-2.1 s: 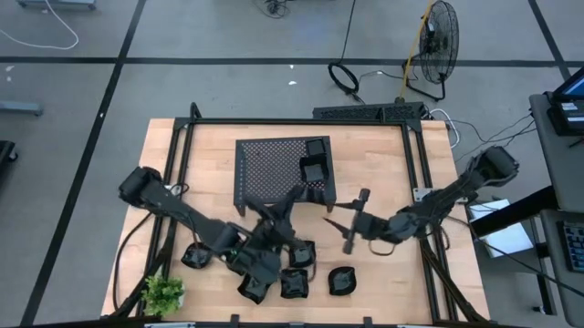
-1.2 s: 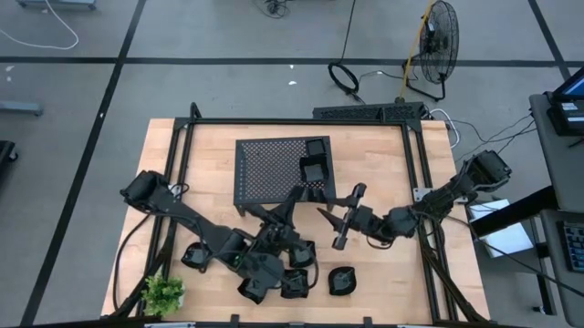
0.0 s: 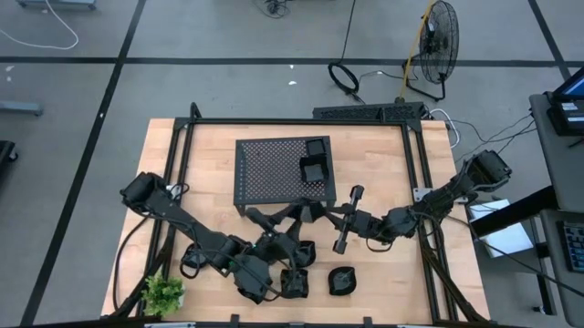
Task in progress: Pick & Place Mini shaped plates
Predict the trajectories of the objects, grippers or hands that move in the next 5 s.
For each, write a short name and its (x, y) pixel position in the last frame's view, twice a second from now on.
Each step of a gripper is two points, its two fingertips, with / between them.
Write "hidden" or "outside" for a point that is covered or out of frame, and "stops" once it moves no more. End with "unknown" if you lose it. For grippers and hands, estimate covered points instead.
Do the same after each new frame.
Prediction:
black square mini plate: (307, 210) (304, 213) (303, 206) (307, 180) (314, 167) stops
robot's left gripper: (294, 201)/(303, 210) (283, 202)/(302, 220) (269, 231)/(288, 252) (262, 250)/(279, 272) (268, 240)/(285, 261) (268, 240)/(285, 260) (268, 240)/(285, 260) (268, 240)/(285, 260) (267, 242)/(284, 262) (265, 247)/(282, 268) (276, 308)/outside
robot's right gripper: (318, 208)/(318, 208) (317, 209)/(317, 209) (317, 209)/(317, 209) (326, 158)/(326, 158) (334, 152)/(334, 152) (330, 156)/(330, 156) (329, 159)/(329, 159) (325, 164)/(328, 159) (345, 257)/(342, 249) (337, 285)/(332, 275) (338, 285)/(332, 275)

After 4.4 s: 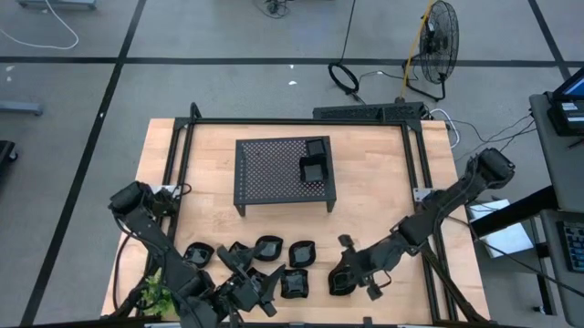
black square mini plate: (255, 286) (255, 286) (255, 286) (255, 286) (255, 286) (255, 286) (268, 276) (287, 230) stops
robot's left gripper: (267, 242)/(284, 264) (279, 319)/outside (235, 263)/(244, 275) (237, 273)/(246, 285) (238, 278)/(247, 289) (242, 282)/(244, 284) (260, 266)/(260, 267) (275, 222)/(275, 222) stops
robot's right gripper: (336, 285)/(332, 274) (338, 285)/(333, 275) (337, 285)/(332, 275) (337, 285)/(333, 276) (337, 285)/(333, 276) (337, 285)/(332, 275) (332, 278)/(329, 268) (314, 242)/(315, 228) (303, 231)/(306, 215) (295, 228)/(298, 214) (290, 220)/(291, 216)

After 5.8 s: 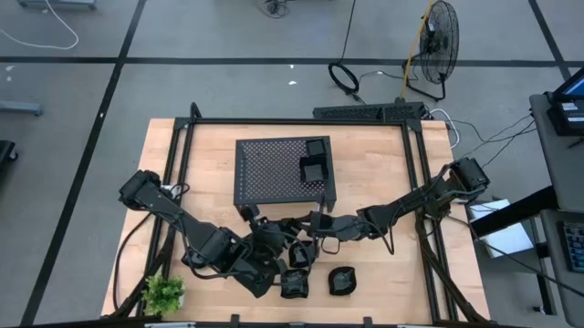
black square mini plate: (287, 229) (303, 184) (307, 172) (308, 169) stops
black square mini plate: (294, 283) (294, 283) (294, 283) (294, 283) (294, 283) (294, 283) (294, 283) (294, 283) (290, 282) (282, 277) (274, 272)
robot's left gripper: (285, 218)/(290, 228) (274, 222)/(283, 241) (262, 215)/(273, 232) (264, 213)/(274, 230) (264, 214)/(274, 232) (266, 223)/(275, 241) (287, 267)/(289, 285) (277, 258)/(282, 272) (282, 267)/(286, 281) (274, 264)/(279, 278) (248, 259)/(259, 269)
robot's right gripper: (291, 220)/(291, 220) (306, 182)/(306, 182) (324, 159)/(324, 159) (321, 159)/(321, 159) (317, 158)/(321, 154) (321, 182)/(322, 174) (326, 210)/(325, 201) stops

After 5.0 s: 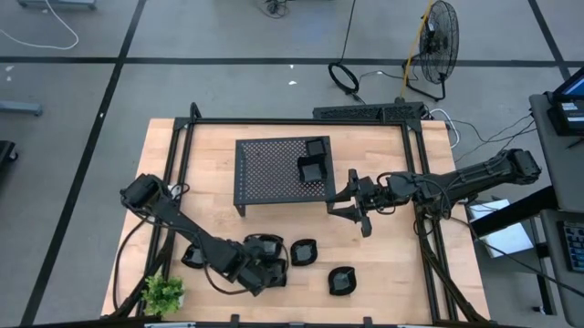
black square mini plate: (274, 272) (275, 277) (285, 279) (285, 279) (285, 279) (276, 286) (280, 252) (284, 217) (288, 183) (295, 181) (302, 179)
robot's left gripper: (248, 259)/(259, 269) (255, 261)/(265, 271) (262, 263)/(271, 274) (270, 265)/(279, 276) (273, 269)/(277, 275) (276, 272)/(277, 272) (277, 223)/(277, 223) (269, 180)/(269, 180) (274, 176)/(274, 176) (277, 178)/(277, 178) (290, 195)/(293, 200)
robot's right gripper: (327, 209)/(326, 201) (327, 209)/(326, 201) (327, 209)/(326, 201) (327, 209)/(326, 201) (327, 209)/(326, 201) (327, 209)/(326, 201) (325, 216)/(324, 207) (310, 203)/(313, 191) (297, 199)/(300, 183) (297, 181)/(300, 173) (297, 177)/(297, 176)

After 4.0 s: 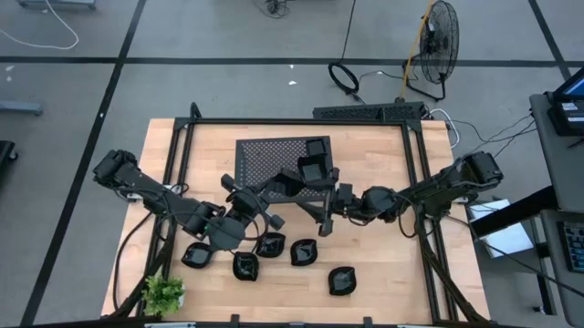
black square mini plate: (288, 183) (295, 181) (302, 179) (308, 178) (310, 171) (308, 169) (306, 173) stops
robot's left gripper: (274, 176)/(274, 176) (277, 178)/(277, 178) (290, 195)/(293, 200) (260, 202)/(275, 222) (259, 202)/(271, 219) (265, 202)/(277, 218) (266, 208)/(276, 225) (245, 231)/(254, 244) (201, 250)/(215, 255) (203, 264)/(216, 270) (209, 263)/(222, 269)
robot's right gripper: (297, 199)/(300, 183) (297, 181)/(300, 173) (297, 177)/(297, 176) (312, 167)/(312, 167) (322, 156)/(322, 156) (318, 158)/(319, 157) (315, 177)/(319, 167) (347, 234)/(344, 223) (375, 252)/(371, 240) stops

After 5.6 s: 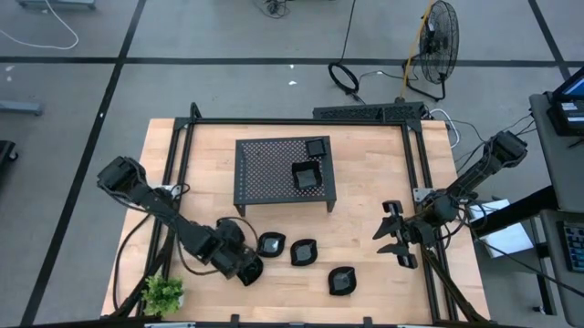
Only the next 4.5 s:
black leaf-shaped mini plate: (234, 253) (231, 243) (230, 238) (228, 236) (226, 239) (231, 248) (245, 199) (257, 183) stops
robot's left gripper: (231, 243)/(243, 249) (224, 240)/(234, 241) (208, 241)/(221, 239) (214, 240)/(224, 239) (218, 239)/(218, 239) (221, 246)/(221, 247) (238, 190)/(238, 190) (249, 178)/(250, 178) (251, 179)/(252, 179) (248, 175)/(255, 177)

